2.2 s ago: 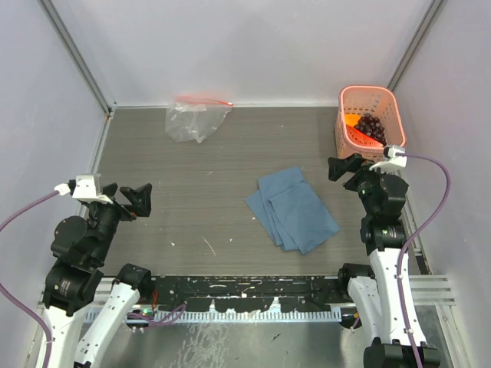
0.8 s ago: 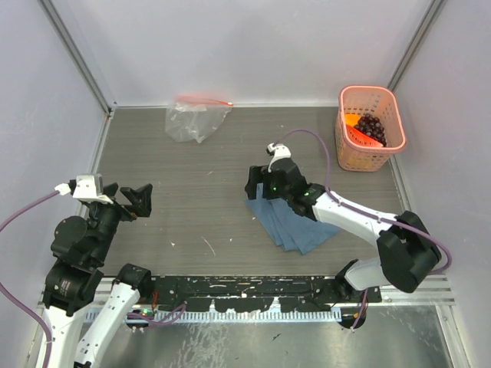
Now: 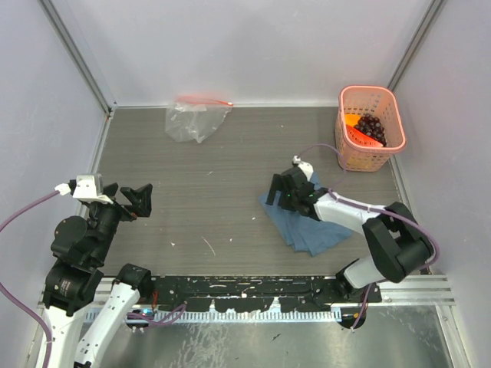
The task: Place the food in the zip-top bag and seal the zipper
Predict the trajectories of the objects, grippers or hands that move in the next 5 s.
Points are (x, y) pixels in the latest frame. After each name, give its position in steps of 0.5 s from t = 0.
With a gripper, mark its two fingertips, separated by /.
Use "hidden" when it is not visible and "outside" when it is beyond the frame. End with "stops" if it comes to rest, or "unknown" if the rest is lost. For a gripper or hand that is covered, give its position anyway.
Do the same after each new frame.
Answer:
folded blue cloth: (306, 212) (338, 219) (350, 221) stops
clear zip-top bag with orange zipper: (196, 118) (196, 118) (196, 118) (196, 118) (196, 118) (195, 118) (194, 117) (190, 117) (199, 122) (211, 138) (227, 171)
robot's left gripper: (119, 182)/(150, 182) (119, 182)/(150, 182) (123, 182)/(154, 181) (146, 179)/(173, 171) (169, 168)/(188, 151) (186, 162)/(197, 142) (192, 145)/(198, 129) (192, 134)/(192, 133) (192, 137)/(192, 137) (205, 151)/(205, 150) (219, 189)/(219, 189)
robot's right gripper: (270, 199)/(294, 205) (319, 198)/(340, 213) (329, 195)/(349, 212) (303, 185)/(326, 190) (285, 193)/(307, 190) (277, 198)/(299, 192) (275, 201)/(298, 196) (276, 202)/(299, 197) (279, 200)/(303, 195) (280, 196)/(304, 191) (274, 194)/(296, 189)

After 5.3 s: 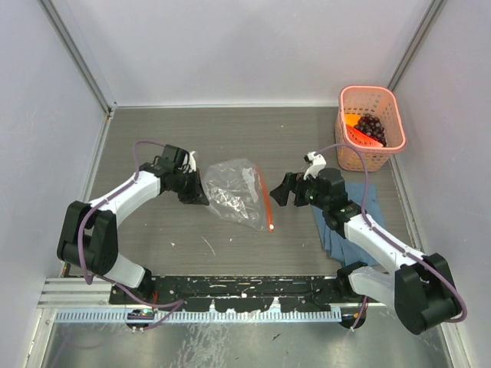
clear zip-top bag with orange zipper: (239, 193) (234, 197) (230, 199) (231, 198) (232, 197) (232, 199) (229, 199) stops
robot's left gripper: (207, 203)/(208, 203) (199, 206)/(199, 206) (198, 206)/(199, 206) (198, 206)/(199, 206) (199, 206)/(199, 205) (199, 206)/(200, 206) (190, 204)/(199, 203) (196, 192)/(210, 192) (205, 197)/(216, 197) (206, 203)/(214, 203) (206, 204)/(214, 204)
robot's right gripper: (271, 193)/(292, 190) (262, 196)/(278, 196) (253, 198)/(265, 201) (249, 199)/(258, 201) (248, 193)/(253, 194) (248, 191)/(254, 191) (257, 196)/(267, 197) (255, 197)/(267, 198) (253, 196)/(265, 197) (250, 194)/(261, 197) (247, 195)/(257, 198)

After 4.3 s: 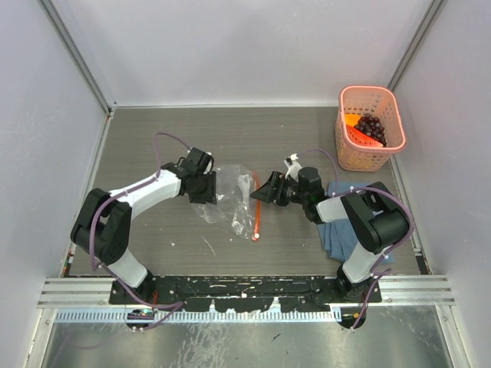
clear zip-top bag with orange zipper: (228, 199) (227, 199) (227, 199) (227, 199) (227, 199) (226, 197) (226, 196) (232, 188) (238, 184) stops
robot's left gripper: (206, 202)/(215, 202) (206, 204)/(214, 203) (206, 205)/(214, 204) (206, 205)/(214, 204) (206, 205)/(214, 205) (206, 205)/(213, 205) (206, 202)/(215, 202) (205, 191)/(219, 191) (224, 193)/(239, 198) (238, 193)/(253, 200) (240, 192)/(247, 195)
robot's right gripper: (251, 195)/(262, 197) (249, 195)/(259, 197) (246, 195)/(255, 198) (246, 197)/(255, 201) (245, 195)/(252, 198) (247, 191)/(250, 192) (248, 193)/(249, 193) (250, 183)/(250, 183) stops

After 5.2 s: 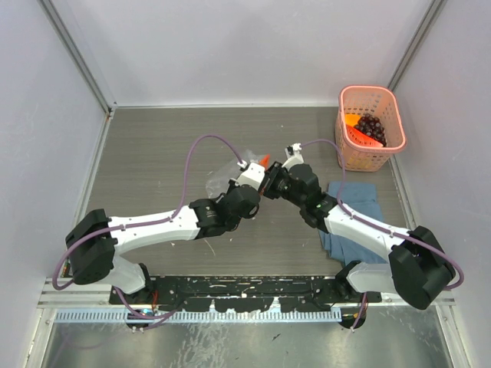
clear zip-top bag with orange zipper: (238, 182) (239, 184) (244, 183) (243, 183) (237, 183) (232, 183) (225, 180) (211, 164) (209, 164) stops
pink plastic basket: (370, 128) (370, 128) (370, 128) (370, 128) (370, 128) (370, 128) (370, 128) (370, 128) (370, 128) (370, 128) (351, 131)
watermelon slice: (363, 138) (363, 138) (363, 138) (363, 138) (363, 138) (363, 138) (363, 138) (363, 138) (363, 138) (363, 139) (340, 140)
robot's left gripper: (243, 192)/(244, 192) (239, 192)/(240, 193) (242, 189)/(242, 190) (242, 189)/(243, 189) (224, 181)/(224, 181) (215, 182)/(215, 182) (212, 175)/(212, 176) (200, 161)/(201, 161) (200, 161)/(200, 161) (201, 167)/(202, 167) (201, 167)/(202, 168)
robot's right gripper: (247, 181)/(247, 182) (255, 178)/(264, 179) (249, 184)/(264, 186) (243, 187)/(258, 191) (252, 190)/(264, 191) (243, 188)/(258, 188) (238, 179)/(258, 176) (276, 148)/(298, 147) (321, 118)/(345, 123) (323, 129)/(346, 133) (295, 131)/(317, 133)

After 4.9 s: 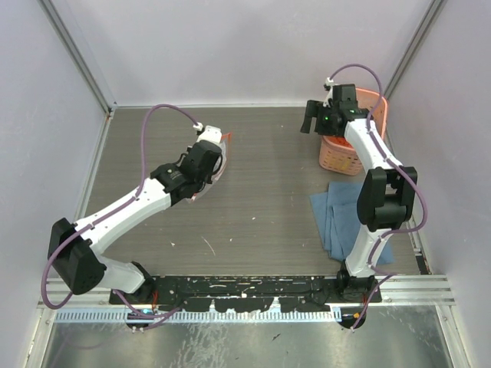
pink plastic basket: (353, 131) (342, 132) (335, 133) stops
watermelon slice: (342, 140) (330, 140) (323, 140) (323, 140) (324, 139) (326, 138) (329, 137) (330, 138) (330, 140) stops
robot's left gripper: (201, 168)/(202, 168) (203, 168)/(204, 168) (204, 169)/(204, 169) (204, 169)/(205, 169) (202, 168)/(203, 168) (194, 166)/(194, 166) (191, 165)/(192, 165) (193, 165)/(194, 165) (194, 168)/(194, 168) stops
robot's right gripper: (301, 131)/(323, 133) (284, 133)/(306, 133) (322, 121)/(345, 123) (315, 142)/(334, 144) (312, 151)/(328, 152) (315, 149)/(328, 150) (326, 135)/(337, 137) (333, 126)/(341, 128) (330, 135)/(332, 135) (317, 138)/(335, 142) (314, 152)/(334, 154)

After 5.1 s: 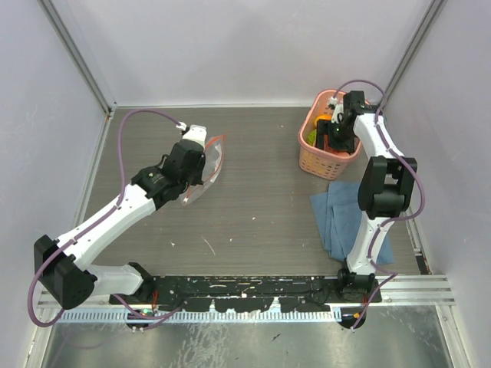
watermelon slice: (331, 143) (329, 143) (325, 141) (321, 139) (320, 138) (314, 131) (306, 122) (260, 151) (239, 170) (235, 178) (231, 186)
robot's left gripper: (195, 169)/(196, 169) (195, 169)/(196, 169) (197, 170)/(197, 170) (198, 171)/(198, 171) (199, 173)/(200, 173) (200, 172)/(200, 172) (205, 169)/(205, 169) (209, 172)/(210, 172) (213, 173)/(214, 174) (215, 169)/(216, 169) (220, 172)/(220, 172)
robot's right gripper: (314, 154)/(334, 156) (319, 154)/(329, 154) (317, 150)/(330, 150) (311, 157)/(330, 158) (312, 160)/(326, 161) (318, 148)/(334, 149) (302, 141)/(318, 143) (254, 174)/(268, 174) (233, 192)/(244, 192) (232, 201)/(243, 202) (228, 210)/(239, 210)

